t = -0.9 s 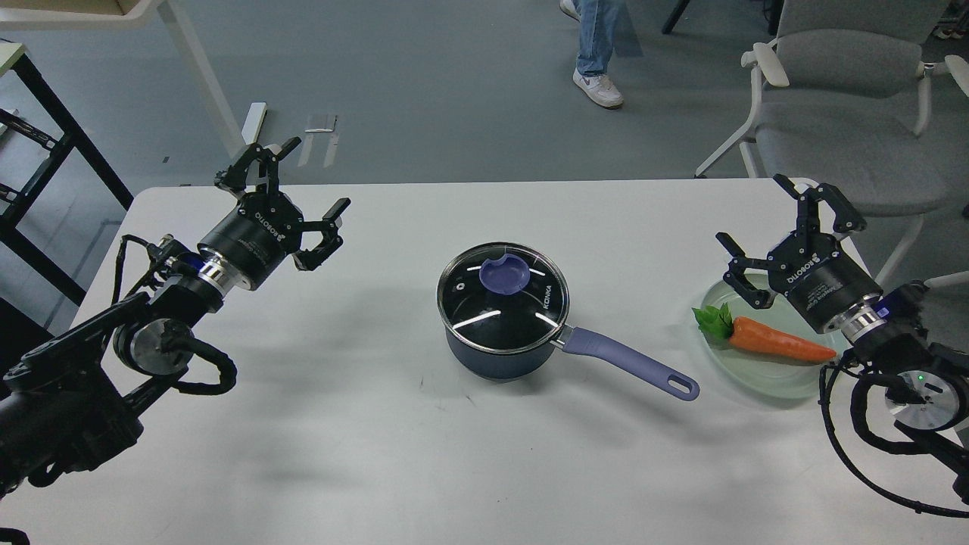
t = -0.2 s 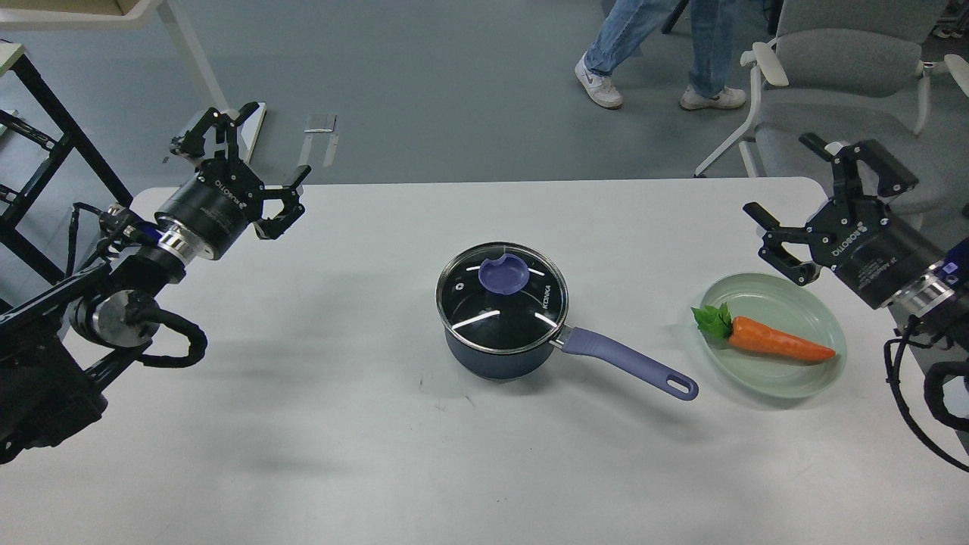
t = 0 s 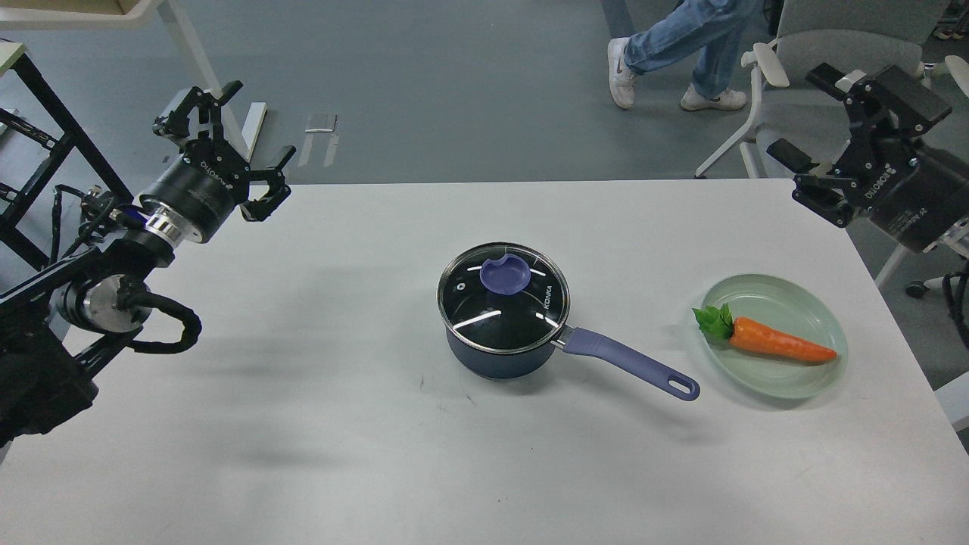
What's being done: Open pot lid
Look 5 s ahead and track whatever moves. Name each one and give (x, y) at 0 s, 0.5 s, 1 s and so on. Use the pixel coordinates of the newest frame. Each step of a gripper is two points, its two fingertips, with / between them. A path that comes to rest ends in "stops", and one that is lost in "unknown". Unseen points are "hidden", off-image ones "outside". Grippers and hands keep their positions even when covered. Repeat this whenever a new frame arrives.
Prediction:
robot's left gripper: (228, 79)/(280, 138) (232, 58)/(281, 120) (235, 61)/(285, 123) (239, 62)/(289, 124) (240, 63)/(289, 124) (238, 58)/(289, 120) (243, 50)/(286, 115) (463, 171)/(427, 159) (533, 303)/(508, 243) (531, 297)/(505, 241) (522, 301)/(498, 251)
robot's right gripper: (803, 70)/(770, 138) (666, 270)/(699, 260) (632, 367)/(658, 320) (626, 396)/(644, 347) (627, 385)/(639, 354) (627, 377)/(633, 359) (632, 370)/(637, 356) stops

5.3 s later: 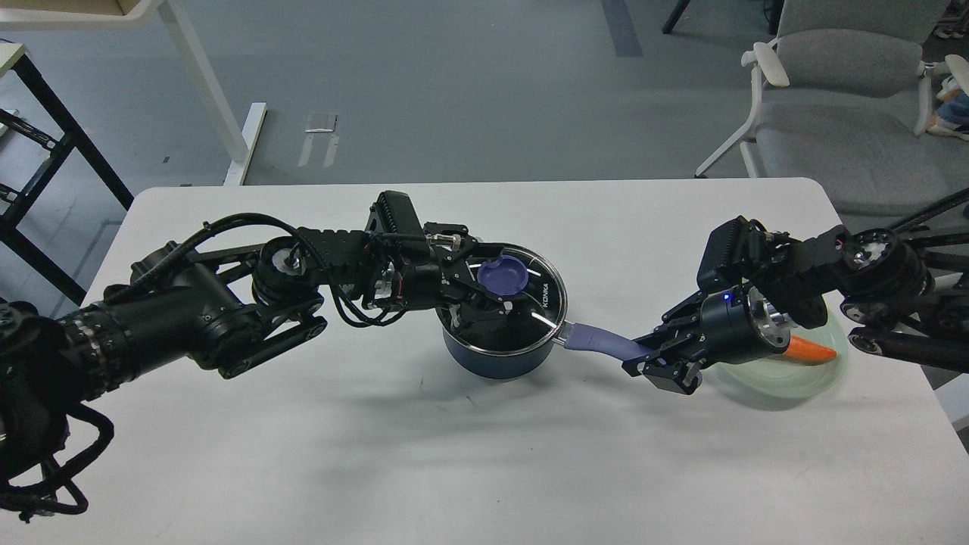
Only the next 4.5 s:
glass lid with purple knob: (501, 297) (501, 280) (425, 255) (288, 283) (240, 338) (232, 347) stops
robot's left gripper: (523, 297)/(504, 258) (522, 283)/(514, 266) (458, 226)/(448, 207) (280, 276)/(266, 264) (245, 326)/(231, 313) (247, 343)/(215, 314) (254, 332)/(213, 294) (257, 205)/(216, 209) (216, 129)/(218, 182) (201, 77)/(235, 140)
robot's right gripper: (629, 369)/(635, 354) (629, 369)/(635, 353) (630, 369)/(636, 353) (632, 371)/(638, 355) (631, 372)/(637, 357) (630, 372)/(637, 356) (630, 372)/(636, 356) (625, 383)/(641, 340) (627, 311)/(658, 272) (684, 90)/(686, 145)

